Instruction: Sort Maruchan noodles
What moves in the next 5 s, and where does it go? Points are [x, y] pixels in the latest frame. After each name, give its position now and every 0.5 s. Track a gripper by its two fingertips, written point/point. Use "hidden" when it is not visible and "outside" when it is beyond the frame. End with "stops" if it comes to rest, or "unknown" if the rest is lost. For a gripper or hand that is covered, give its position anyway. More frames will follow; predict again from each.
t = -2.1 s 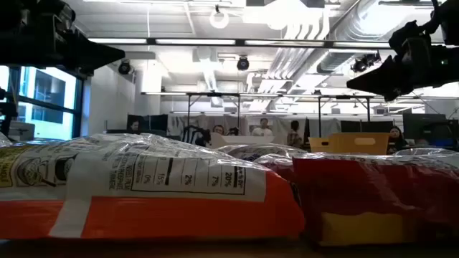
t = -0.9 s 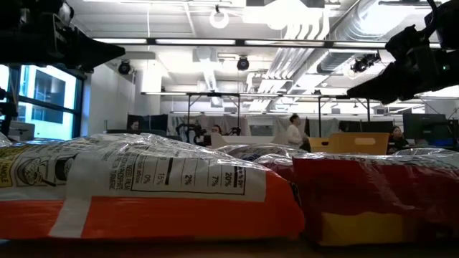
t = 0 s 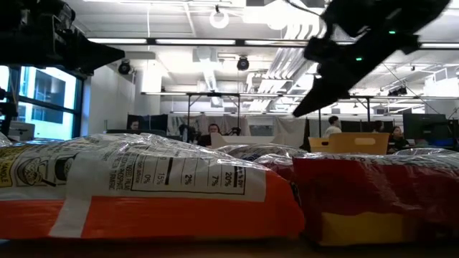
orange Maruchan chicken ramen packet: hidden hidden [235, 156] [233, 145] [234, 129] [237, 100] [223, 73] [221, 61] [224, 57] [219, 54] [204, 49]
robot's left gripper: [125, 55]/[125, 55] [126, 47]/[126, 47] [126, 58]/[126, 58] [127, 65]/[127, 65] [127, 64]/[127, 64] [129, 78]/[129, 78] [145, 73]/[144, 73] [185, 52]/[186, 54] [205, 56]/[207, 61] [201, 55]/[201, 56] [183, 44]/[183, 45]
robot's right gripper: [291, 116]/[292, 116] [265, 136]/[266, 136] [260, 163]/[262, 162] [253, 162]/[254, 162] [247, 103]/[247, 103] [245, 70]/[245, 70] [231, 40]/[231, 40] [228, 27]/[228, 27] [228, 22]/[228, 22] [229, 25]/[229, 26] [244, 26]/[244, 36]

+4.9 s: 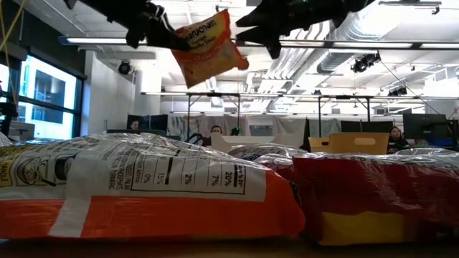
orange Maruchan chicken ramen packet: [208, 49] [187, 46] [171, 86] [171, 111] [172, 112] [168, 120] [166, 125] [168, 126] [168, 131] [168, 134] [167, 135]
robot's left gripper: [188, 46]/[187, 47] [173, 43]/[172, 44] [159, 83]/[159, 83] [161, 104]/[161, 105] [162, 104]/[161, 104] [158, 103]/[158, 104] [156, 119]/[155, 119] [160, 117]/[159, 118] [159, 125]/[159, 126] [158, 126]/[157, 126] [159, 118]/[158, 119]
robot's right gripper: [238, 25]/[238, 36] [260, 42]/[260, 44] [262, 64]/[262, 64] stops

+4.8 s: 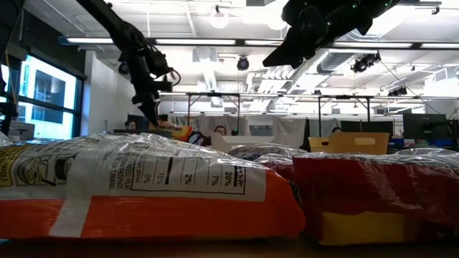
robot's left gripper: [157, 123]/[156, 124] [163, 114]/[161, 115] [173, 113]/[173, 113] [162, 124]/[162, 124] [176, 91]/[176, 91] [190, 63]/[190, 63] [200, 58]/[200, 58] [197, 57]/[197, 57] [190, 62]/[190, 62] stops
robot's right gripper: [264, 64]/[264, 64] [264, 64]/[264, 64] [264, 64]/[264, 64] [264, 67]/[264, 67] [262, 68]/[262, 68] [244, 64]/[244, 64] [247, 72]/[247, 72] [249, 69]/[249, 69] [268, 80]/[267, 80] [276, 82]/[278, 84] [358, 113]/[350, 103]

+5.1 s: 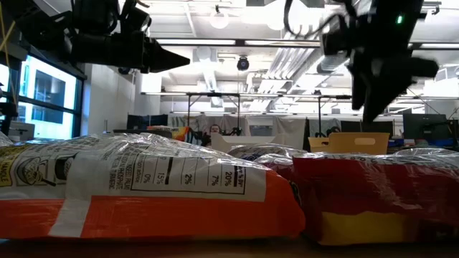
robot's right gripper: [366, 123]/[356, 113] [345, 159]/[334, 149] [342, 161]/[336, 156] [328, 160]/[327, 158] [282, 119]/[282, 119] [368, 139]/[364, 135] [360, 168]/[356, 159] [338, 154]/[337, 151] [331, 162]/[330, 153] [331, 160]/[331, 160] [300, 118]/[300, 118]

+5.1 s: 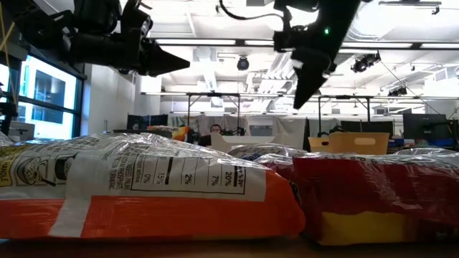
robot's right gripper: [298, 108]/[298, 108] [354, 153]/[350, 144] [348, 162]/[353, 154] [356, 164]/[359, 161] [346, 155]/[346, 155] [297, 101]/[298, 102] [338, 144]/[328, 135] [331, 162]/[328, 152] [317, 172]/[317, 154] [315, 170]/[315, 160] [306, 153]/[306, 153]

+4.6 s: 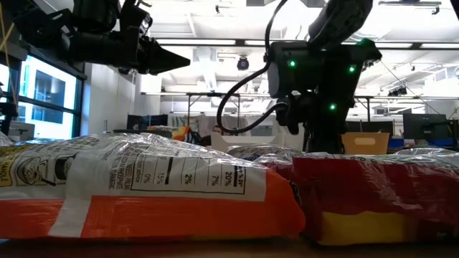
robot's left gripper: [190, 62]/[190, 62] [190, 62]/[190, 62] [190, 62]/[190, 62] [190, 62]/[190, 62] [190, 70]/[190, 70] [205, 127]/[205, 128] [228, 156]/[229, 157] [235, 160]/[236, 161] [251, 143]/[251, 143] [270, 113]/[270, 113] [273, 109]/[273, 109]
robot's right gripper: [315, 168]/[315, 161] [303, 147]/[303, 147] [282, 101]/[282, 101] [281, 97]/[281, 97] [292, 144]/[294, 143] [281, 136]/[282, 131] [289, 130]/[290, 127] [284, 127]/[286, 125] [280, 122]/[283, 119] [291, 122]/[293, 110] [280, 134]/[283, 126]

